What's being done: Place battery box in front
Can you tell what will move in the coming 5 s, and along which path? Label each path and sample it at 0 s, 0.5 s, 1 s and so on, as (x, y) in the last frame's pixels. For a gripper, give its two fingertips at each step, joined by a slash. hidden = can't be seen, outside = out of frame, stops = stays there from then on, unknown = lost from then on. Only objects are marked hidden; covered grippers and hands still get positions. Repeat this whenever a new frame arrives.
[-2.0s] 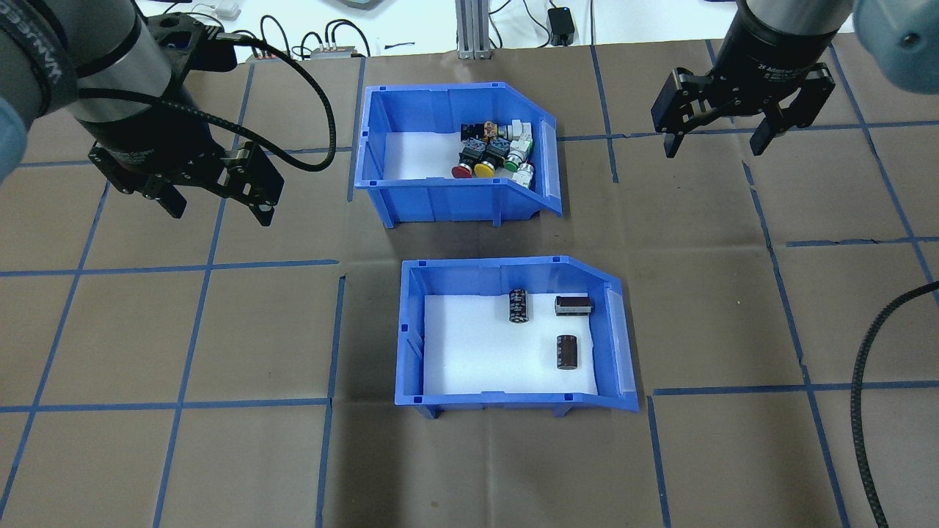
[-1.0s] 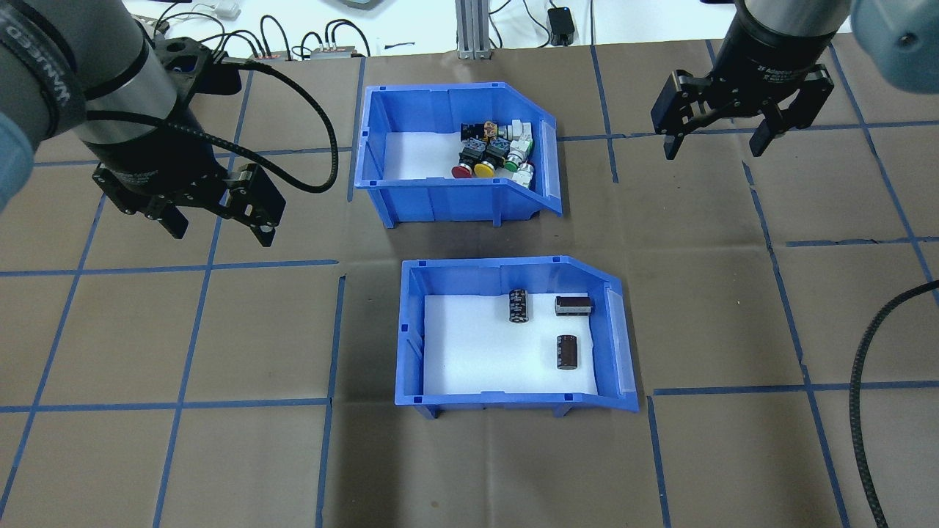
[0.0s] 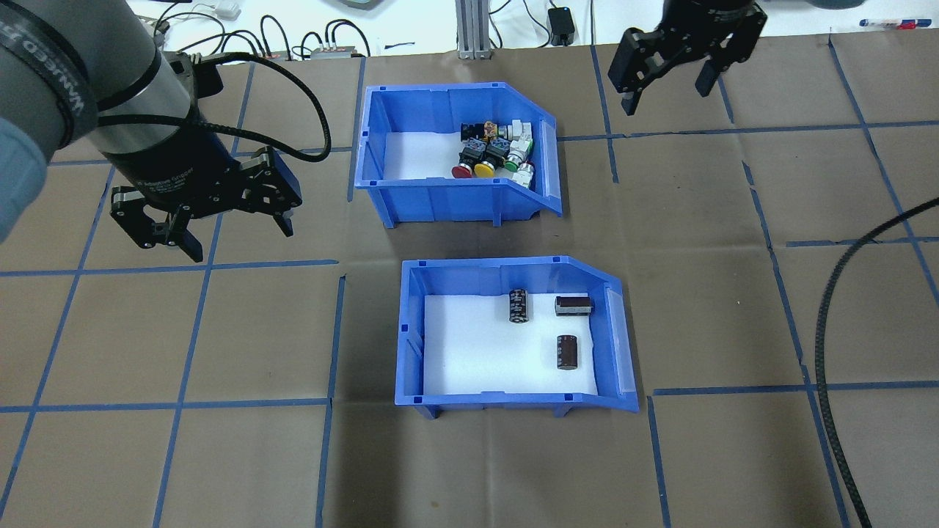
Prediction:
blue bin with black batteries: (515, 334) (515, 334) (515, 334) (515, 334) (515, 334) (515, 334) (515, 334) (515, 333) (515, 322) (488, 283) (436, 215)
blue bin with coloured push buttons: (458, 154) (458, 154) (458, 154) (458, 154) (458, 154) (458, 154) (458, 154) (467, 143) (516, 93) (618, 74) (744, 94)
left gripper: (198, 261)/(289, 235) (217, 273)/(302, 236) (298, 320)/(356, 256) (400, 386)/(426, 306) (450, 432)/(463, 347) (477, 449)/(479, 367) (482, 448)/(482, 374) (488, 434)/(486, 384) (489, 414)/(488, 380) (452, 374)/(454, 342) (397, 294)/(400, 267)
right gripper: (629, 113)/(701, 94) (571, 91)/(633, 62) (497, 101)/(532, 45) (446, 148)/(452, 85) (431, 179)/(433, 117) (430, 207)/(431, 144) (430, 208)/(432, 154) (442, 188)/(443, 157) (499, 137)/(499, 110) (614, 113)/(614, 86) (763, 138)/(763, 110)

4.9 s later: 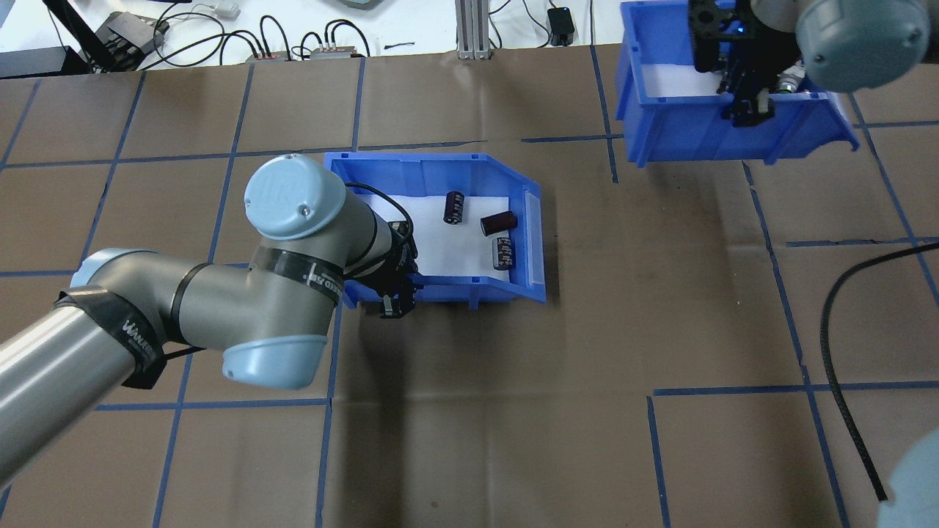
blue bin with black batteries: (436, 229) (446, 165) (492, 122) (492, 132) stops
blue bin with coloured push buttons: (735, 82) (770, 133) (770, 169) (778, 176) (767, 208) (715, 263) (637, 291) (574, 307) (559, 309) (550, 321) (536, 324)
left gripper: (396, 312)/(399, 285) (411, 233)/(412, 206) (461, 179)/(461, 154) (453, 174)/(456, 138) (397, 165)/(419, 104) (285, 175)/(339, 119) (228, 171)/(308, 145) (216, 161)/(300, 159) (214, 181)/(298, 181) (215, 195)/(298, 195) (203, 192)/(287, 191)
right gripper: (750, 123)/(750, 95) (805, 187)/(803, 158) (826, 229)/(821, 200) (834, 238)/(829, 209) (823, 274)/(819, 245) (759, 340)/(756, 309) (657, 381)/(656, 348) (575, 413)/(575, 378) (554, 419)/(554, 381) (538, 431)/(538, 393) (526, 431)/(526, 393)

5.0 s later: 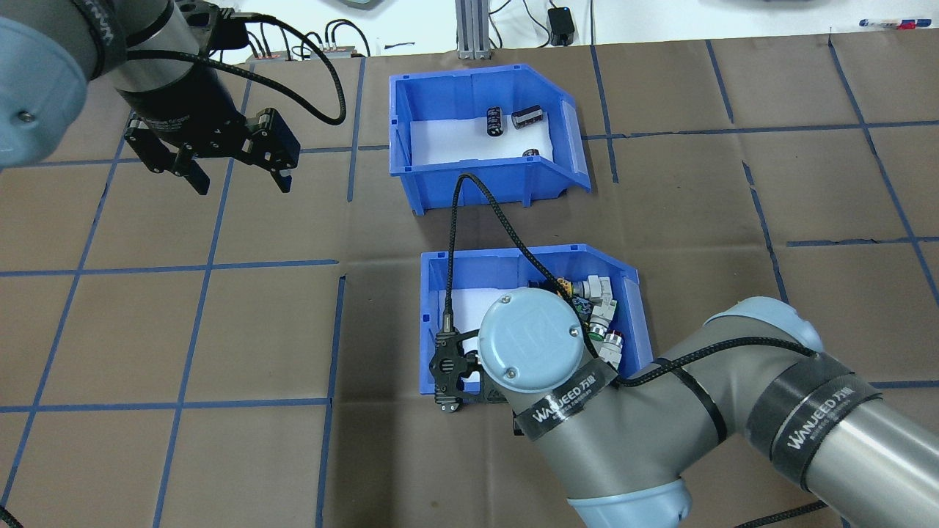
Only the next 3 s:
right gripper: (525, 431)/(525, 393) (537, 414)/(544, 355) (602, 342)/(630, 273) (648, 221)/(710, 185) (671, 165)/(753, 156) (663, 190)/(748, 196) (663, 189)/(748, 195)

